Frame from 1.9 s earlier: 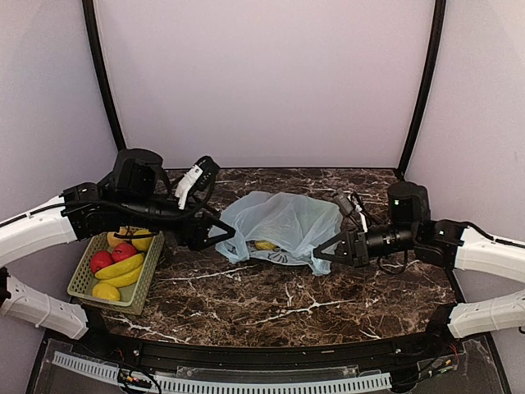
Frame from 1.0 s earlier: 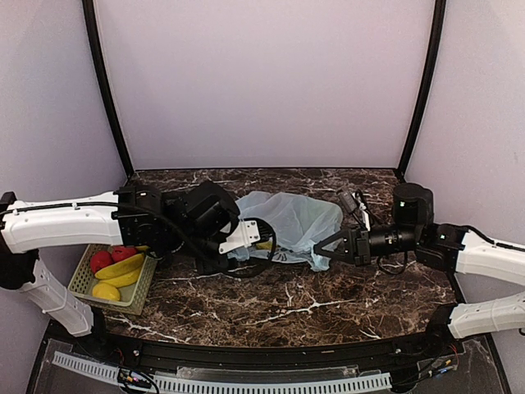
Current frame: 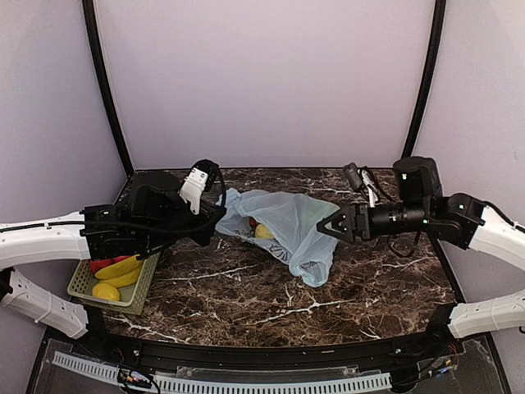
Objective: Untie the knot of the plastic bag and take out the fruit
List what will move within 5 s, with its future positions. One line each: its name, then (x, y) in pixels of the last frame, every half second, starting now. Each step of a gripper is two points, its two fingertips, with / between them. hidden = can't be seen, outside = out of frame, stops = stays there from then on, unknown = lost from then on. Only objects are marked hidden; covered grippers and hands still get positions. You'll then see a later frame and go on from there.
light blue plastic bag: (285, 229) (284, 227) (283, 224) (280, 221) (281, 220) (282, 219) (282, 220) (283, 219) (275, 228) (270, 230) (274, 235)
robot's left gripper: (223, 209)/(224, 210) (219, 205)/(220, 206) (220, 202)/(220, 203) (214, 213)/(215, 213) (205, 225)/(214, 230) (220, 174)/(249, 186) (238, 204)/(264, 217) (256, 213)/(258, 214) (234, 200)/(235, 200) (230, 202)/(230, 203) (230, 202)/(231, 202)
robot's right gripper: (318, 228)/(332, 226) (275, 222)/(299, 210) (264, 222)/(290, 207) (290, 199)/(302, 195) (302, 179)/(302, 179) (302, 179)/(302, 179) (300, 180)/(301, 180) (303, 182)/(304, 182) (301, 242)/(323, 233) (318, 244)/(345, 238) (253, 217)/(270, 209)

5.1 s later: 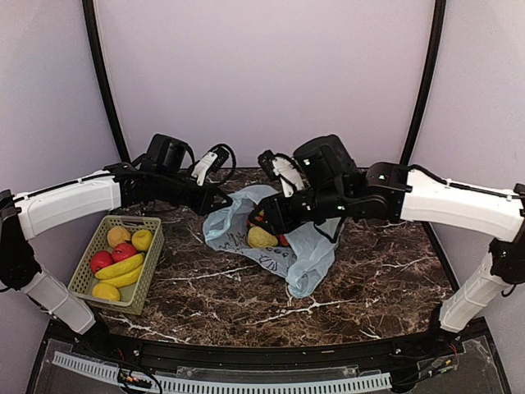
robot's right gripper: (250, 219)/(267, 212) (275, 261)/(299, 252) (322, 272)/(353, 263) (271, 246)/(293, 240) (256, 228)/(284, 222) (286, 217)/(315, 211) (251, 227)/(269, 223) (257, 233)/(280, 229) (252, 233)/(282, 229) (253, 235)/(278, 232) (254, 238)/(277, 234)

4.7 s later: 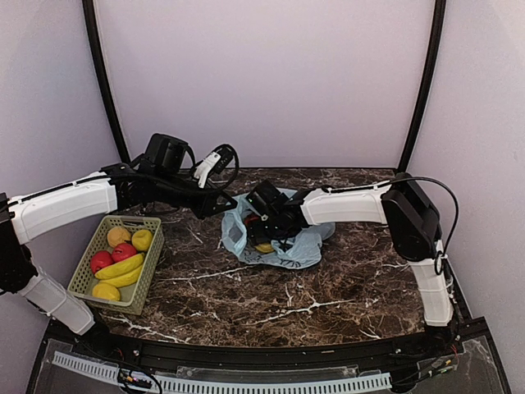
light blue plastic bag: (279, 229) (279, 230) (279, 230) (280, 231) (280, 231) (280, 231) (280, 231) (280, 231) (272, 233) (258, 236) (258, 236)
wrinkled yellow fruit: (266, 241) (273, 226) (281, 211) (288, 196) (282, 207) (273, 220) (270, 219) (268, 222) (220, 219) (158, 198) (126, 197)
robot's left gripper: (236, 205)/(236, 205) (236, 205)/(237, 205) (233, 203)/(236, 205) (206, 170)/(220, 188) (249, 207)/(258, 242) (263, 205)/(276, 243) (266, 204)/(278, 238) (265, 211)/(276, 238) (206, 211)/(223, 223) (156, 197)/(174, 197) (112, 201)/(132, 197)
robot's right gripper: (254, 237)/(277, 234) (254, 229)/(277, 226) (260, 212)/(279, 210) (275, 186)/(288, 185) (270, 198)/(273, 199) (258, 212)/(263, 215) (254, 209)/(259, 214) (255, 205)/(264, 211) (294, 179)/(312, 185) (314, 184)/(339, 184) (317, 204)/(342, 200)

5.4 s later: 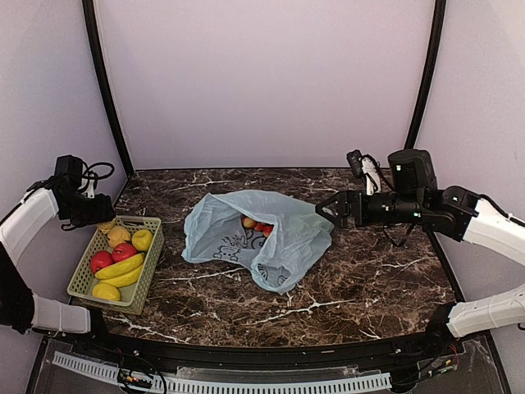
wrinkled yellow fruit: (103, 220) (103, 236) stops
robot's left gripper: (96, 219)/(115, 214) (96, 236)/(115, 232) (86, 235)/(114, 231) (113, 200)/(139, 201) (177, 206)/(193, 207) (202, 221)/(210, 222) (205, 215)/(205, 215) (210, 219)/(211, 220) stops
robot's right gripper: (317, 209)/(341, 206) (314, 211)/(338, 210) (313, 214)/(337, 213) (307, 217)/(329, 212) (270, 232)/(300, 222) (258, 225)/(291, 215) (306, 235)/(340, 225) (272, 216)/(298, 203) (229, 242)/(242, 234) (264, 261)/(272, 249) (275, 254)/(283, 243)

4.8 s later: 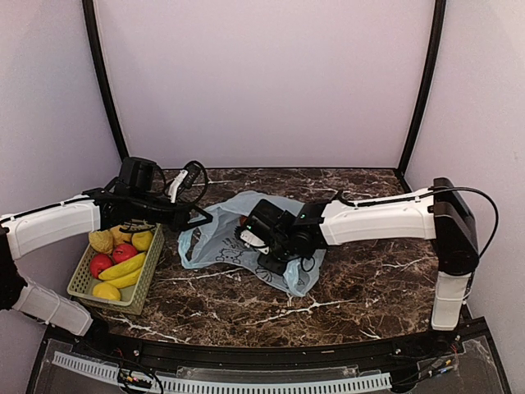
light blue plastic bag: (257, 240) (257, 236) (258, 231) (259, 227) (260, 225) (260, 225) (261, 226) (261, 231) (260, 238) (259, 247) (258, 253)
round green fruit: hidden (295, 234) (294, 233) (293, 230) (288, 229) (279, 230) (270, 231) (257, 233) (242, 234) (254, 212) (261, 200)
robot's left gripper: (211, 219)/(212, 219) (212, 219)/(212, 219) (213, 220)/(214, 221) (213, 221)/(214, 221) (214, 221)/(214, 221) (213, 219)/(213, 220) (212, 219)/(213, 219) (213, 220)/(214, 220) (206, 222)/(206, 223) (187, 201)/(203, 214) (228, 199)/(236, 223)
robot's right gripper: (269, 261)/(276, 248) (277, 237)/(293, 224) (285, 228)/(306, 217) (282, 226)/(306, 216) (281, 223)/(301, 215) (282, 223)/(300, 216) (268, 216)/(286, 209) (242, 248)/(258, 238) (230, 242)/(244, 229) (255, 190)/(270, 183) (255, 191)/(265, 186)

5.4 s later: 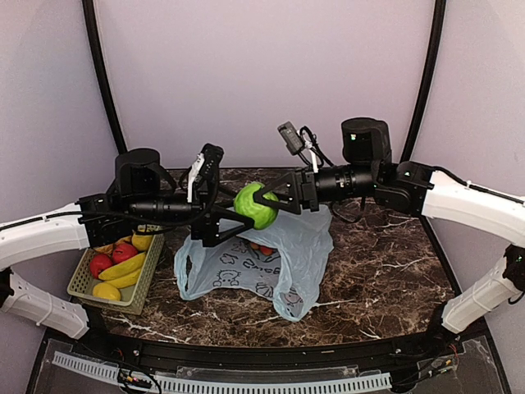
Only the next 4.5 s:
round green fruit: (256, 206) (256, 206) (256, 207) (247, 211) (216, 214) (149, 208) (137, 225) (140, 234) (139, 240) (139, 240)
robot's left gripper: (242, 198)/(252, 221) (247, 199)/(256, 220) (251, 199)/(257, 216) (251, 200)/(258, 216) (212, 209)/(225, 222) (129, 204)/(151, 206) (129, 228)/(149, 227) (130, 231)/(152, 231) (125, 229)/(151, 229) (128, 204)/(151, 203)
robot's right gripper: (255, 199)/(261, 193) (254, 199)/(261, 194) (254, 200)/(261, 194) (253, 201)/(262, 193) (271, 195)/(289, 186) (268, 226)/(289, 212) (266, 238)/(288, 223) (266, 241)/(288, 226) (265, 243)/(287, 227) (263, 247)/(286, 230)

